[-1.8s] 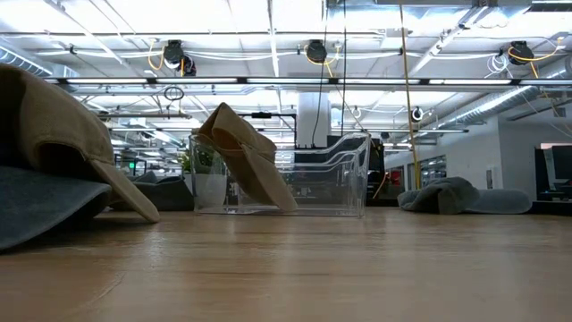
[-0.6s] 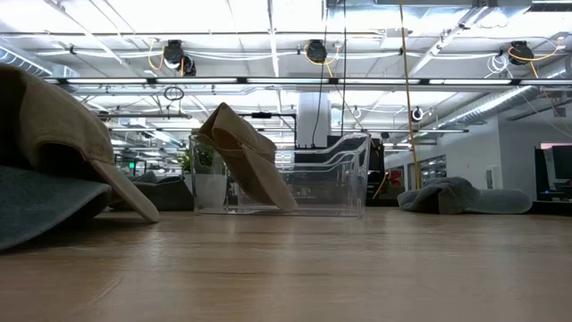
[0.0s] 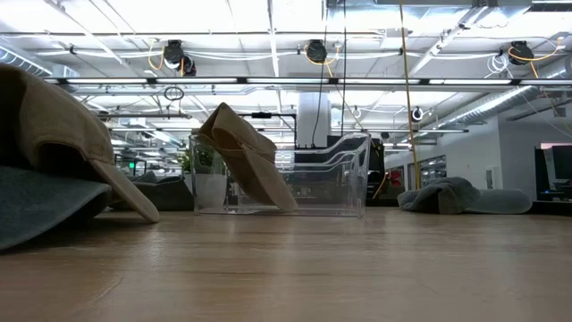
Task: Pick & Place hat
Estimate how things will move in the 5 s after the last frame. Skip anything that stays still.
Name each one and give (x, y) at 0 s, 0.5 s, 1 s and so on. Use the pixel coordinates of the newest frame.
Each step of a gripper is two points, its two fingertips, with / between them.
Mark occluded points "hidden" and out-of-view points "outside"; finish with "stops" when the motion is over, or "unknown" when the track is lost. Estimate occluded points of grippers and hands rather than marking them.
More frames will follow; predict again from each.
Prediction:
tan baseball cap: hidden hidden (286, 20) (282, 17) (280, 15) (291, 19) (289, 15) (286, 10) (284, 15) (282, 54) (280, 92)
robot's left gripper: outside outside (224, 7)/outside outside outside outside outside outside outside (291, 18)/(292, 16) (282, 46)/(283, 44)
robot's right gripper: outside outside outside outside outside outside outside outside (448, 46)/(449, 35) stops

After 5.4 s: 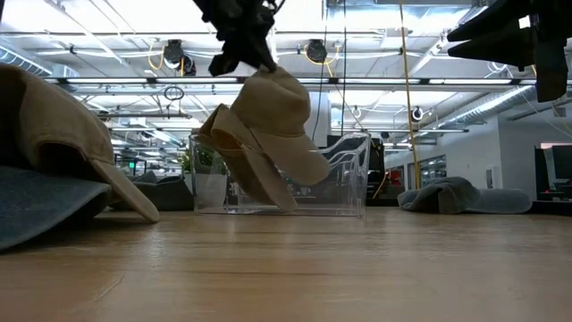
tan baseball cap: (279, 123) (276, 106) (268, 108) (263, 133) (264, 142) stops
robot's left gripper: (271, 71)/(272, 69) (270, 62)/(271, 60) (253, 52)/(255, 50) (264, 82)/(266, 80) (258, 67)/(271, 43) outside outside outside outside outside outside

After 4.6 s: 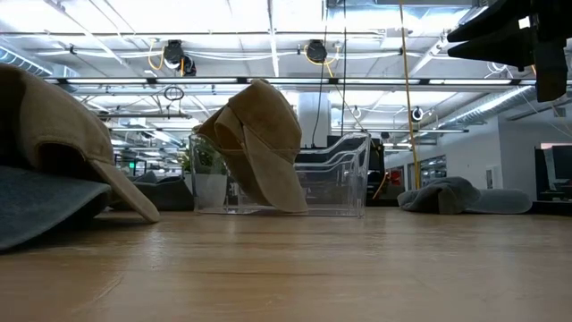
tan baseball cap: (59, 139) (59, 139) (59, 139) (61, 131) (64, 103) hidden hidden hidden (340, 4) stops
robot's left gripper: outside outside outside outside (68, 15)/(65, 14) outside outside outside outside outside outside
robot's right gripper: (447, 47)/(447, 36) (447, 47)/(447, 36) (447, 47)/(447, 36) (447, 47)/(447, 36) (447, 47)/(447, 36) (441, 15)/(445, 13) outside (390, 3)/outside (371, 1)/outside (366, 5)/outside outside

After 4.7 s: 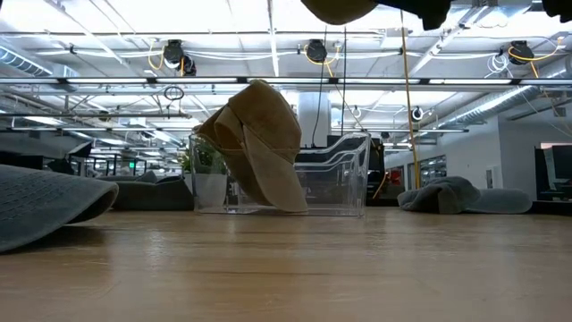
tan baseball cap: (340, 4) (340, 6) (340, 8) (339, 13) (336, 31) (327, 72) (322, 95) (304, 98) (290, 86) (300, 89) (306, 100)
robot's left gripper: outside outside outside outside outside (334, 6)/(333, 8) (321, 42)/(321, 43) (305, 42)/(304, 43) (301, 28)/(300, 29) (313, 13)/(313, 15) (307, 43)/(305, 45)
robot's right gripper: outside outside outside (393, 24)/(399, 12) (407, 46)/(417, 36) (414, 44)/(424, 35) (420, 42)/(430, 32) (418, 45)/(427, 34) (414, 46)/(424, 36) stops

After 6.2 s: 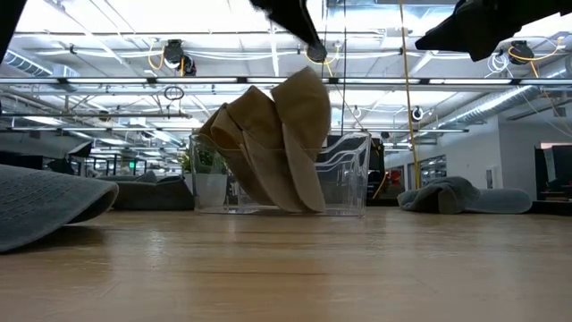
robot's left gripper: (315, 36)/(313, 38) outside outside outside outside outside outside outside (143, 20)/outside (165, 34)/outside (163, 75)/(123, 29)
robot's right gripper: (415, 43)/(426, 34) (416, 43)/(426, 33) (414, 45)/(427, 33) (412, 43)/(431, 33) outside/(438, 6) outside outside stops

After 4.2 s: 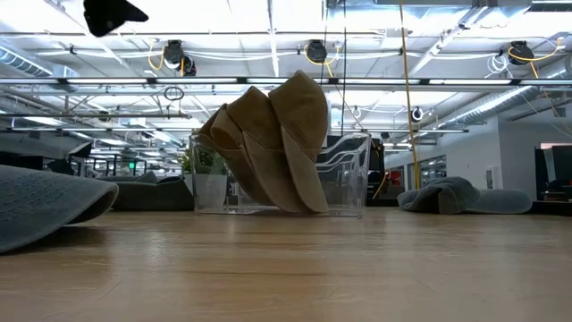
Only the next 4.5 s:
dark gray baseball cap: (44, 204) (44, 204) (44, 204) (44, 204) (44, 204) (53, 174) (64, 136) (112, 31) (183, 11) (217, 13)
robot's left gripper: (149, 22)/outside (161, 63)/(131, 19) (148, 86)/(103, 46) (49, 88)/outside (30, 157)/outside outside (91, 116)/(91, 116) (135, 18)/(134, 18) outside outside

